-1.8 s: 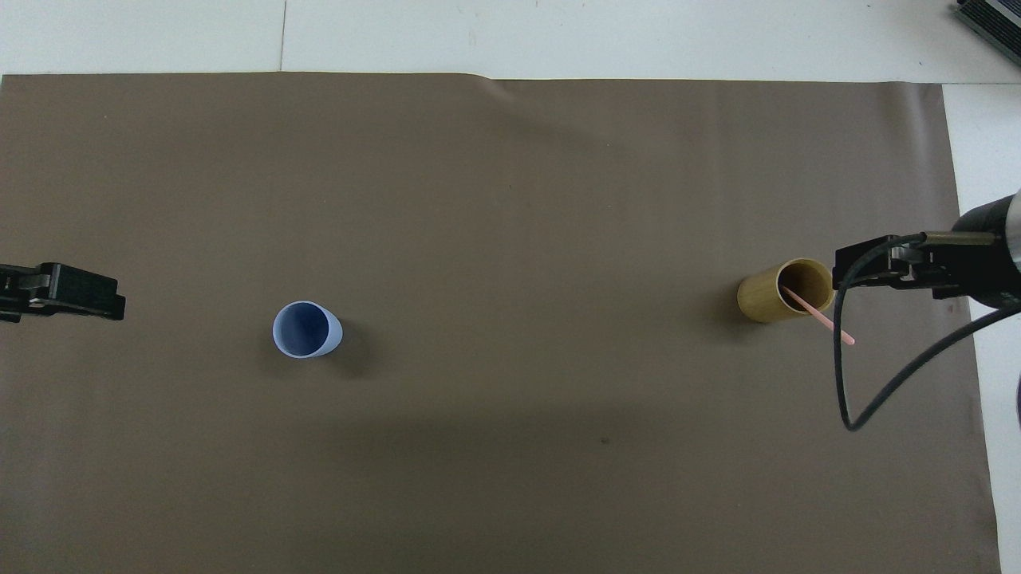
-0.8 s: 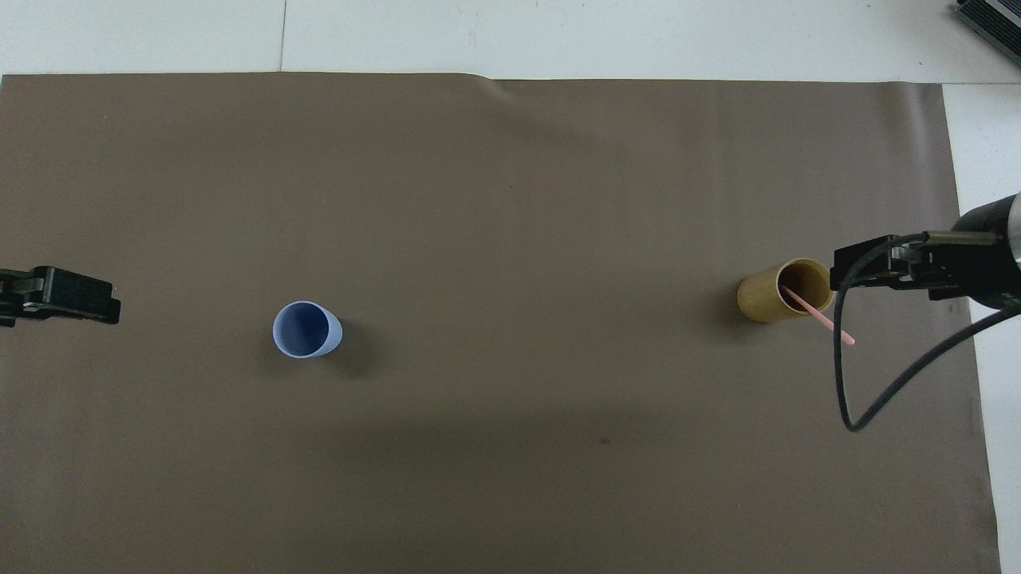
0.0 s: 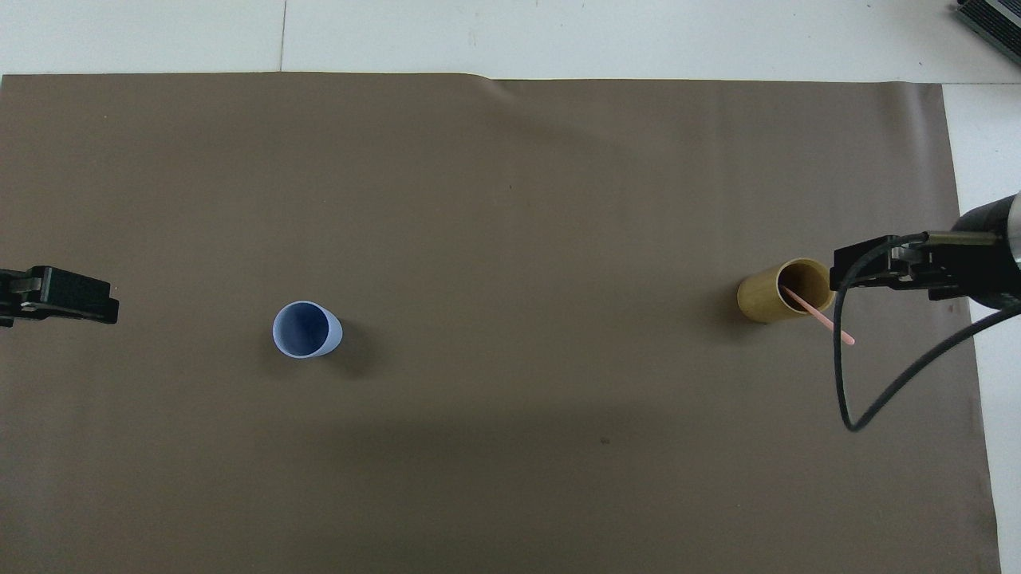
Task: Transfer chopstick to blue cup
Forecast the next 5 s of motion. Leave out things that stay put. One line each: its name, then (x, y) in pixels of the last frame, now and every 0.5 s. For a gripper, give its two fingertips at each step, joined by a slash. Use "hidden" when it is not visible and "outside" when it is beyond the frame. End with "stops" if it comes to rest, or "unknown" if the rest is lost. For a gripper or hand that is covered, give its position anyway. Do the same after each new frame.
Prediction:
robot's left gripper: (104, 309)/(4, 313) (103, 309)/(3, 313) (103, 309)/(3, 313) (103, 309)/(3, 313) (103, 309)/(3, 313) (103, 309)/(3, 313) (103, 309)/(3, 313) (103, 309)/(3, 313) (103, 309)/(3, 313) (110, 314)/(12, 318) (204, 294)/(128, 297)

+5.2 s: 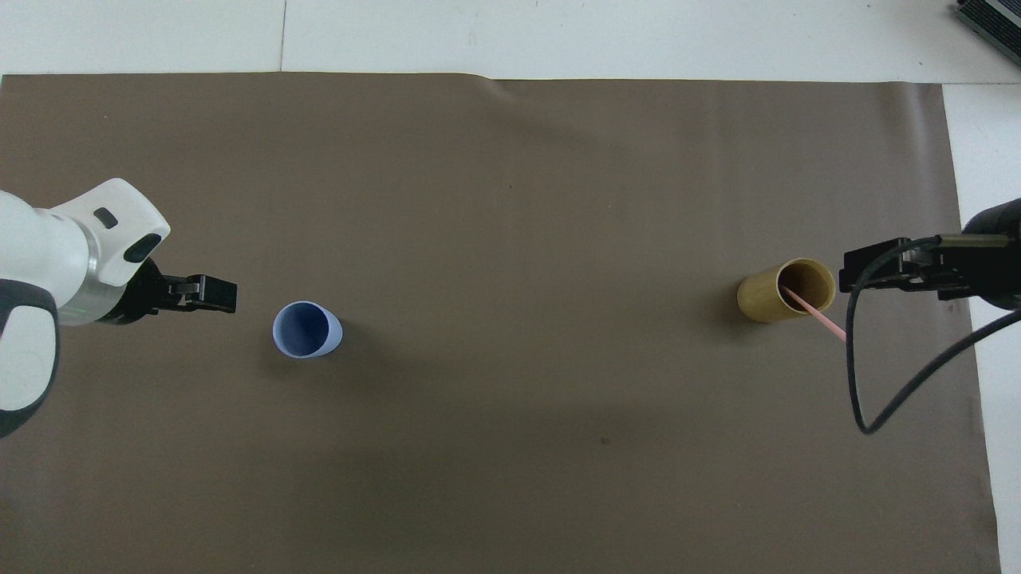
blue cup: (308, 330) (308, 330) (308, 330) (309, 328) (306, 309) (346, 300) (417, 308) (493, 307) (528, 318) stops
robot's left gripper: (244, 301)/(174, 304) (297, 315)/(234, 317) (302, 318)/(240, 319) (297, 332)/(260, 332) (275, 302)/(273, 302) (349, 305)/(346, 306) (415, 312)/(412, 313) (475, 302)/(472, 303) (502, 324)/(500, 325) (507, 327)/(501, 330) (512, 314)/(459, 337)
robot's right gripper: (941, 287)/(848, 280) (941, 288)/(849, 281) (942, 288)/(849, 281) (940, 292)/(848, 285) (940, 293)/(848, 286) (941, 293)/(848, 286) (947, 295)/(855, 288) (951, 300)/(859, 293) (935, 298)/(846, 292) (904, 294)/(822, 292) (884, 313)/(809, 311)

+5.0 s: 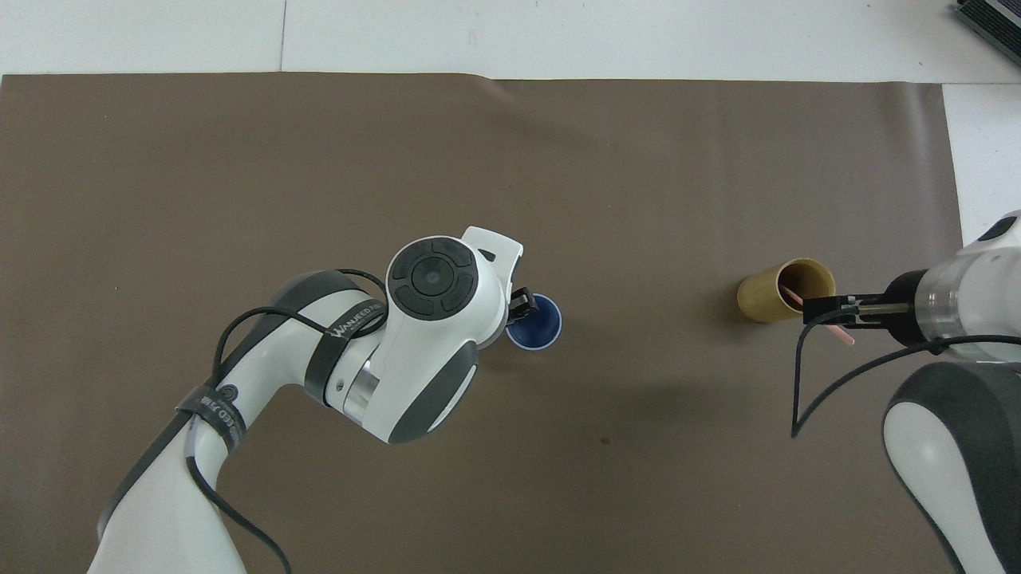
pink chopstick: (815, 312) (815, 312) (815, 312) (815, 309) (819, 304) (809, 292) (682, 315) (568, 348) (552, 355) (550, 354) (540, 355)
robot's left gripper: (510, 313)/(456, 336) (373, 291)/(304, 310) (222, 301)/(147, 305) (123, 299)/(35, 297) (127, 298)/(38, 295) (98, 295)/(3, 293) (89, 306)/outside stops
robot's right gripper: (884, 313)/(809, 312) (881, 332)/(813, 335) (867, 337)/(831, 338) (853, 334)/(847, 334) (881, 328)/(874, 328) (820, 333)/(813, 331) (692, 346)/(686, 342) (577, 369)/(572, 363) (557, 373)/(551, 368) (561, 373)/(545, 356) (561, 374)/(544, 355)

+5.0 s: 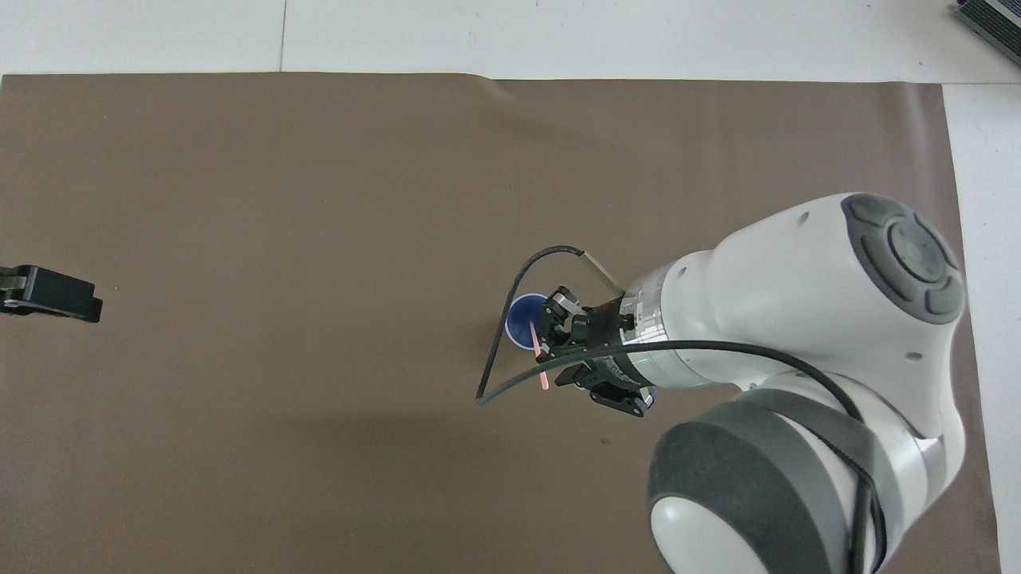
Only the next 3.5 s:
robot's right gripper: (561, 374)/(544, 355) (671, 354)/(601, 322) (775, 330)/(689, 318) (818, 306)/(729, 299) (923, 274)/(827, 268) (934, 280)/(838, 273) (954, 280)/(859, 269) (954, 282)/(860, 270)

